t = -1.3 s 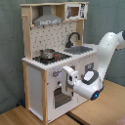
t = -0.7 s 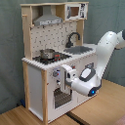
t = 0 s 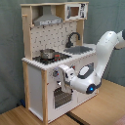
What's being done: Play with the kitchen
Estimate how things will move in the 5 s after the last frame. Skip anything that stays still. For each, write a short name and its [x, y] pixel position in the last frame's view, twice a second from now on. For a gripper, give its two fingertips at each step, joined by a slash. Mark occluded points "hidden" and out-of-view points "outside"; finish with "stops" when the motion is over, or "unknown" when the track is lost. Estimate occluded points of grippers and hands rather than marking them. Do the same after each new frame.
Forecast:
gripper: [56, 71]/[57, 81] [55, 71]/[56, 76] [55, 74]/[55, 74] stops

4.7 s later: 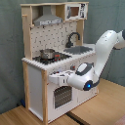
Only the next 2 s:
gripper: [55, 73]/[55, 73] [55, 73]/[55, 73] [54, 73]/[55, 73] [50, 75]/[59, 71] [52, 75]/[61, 73]

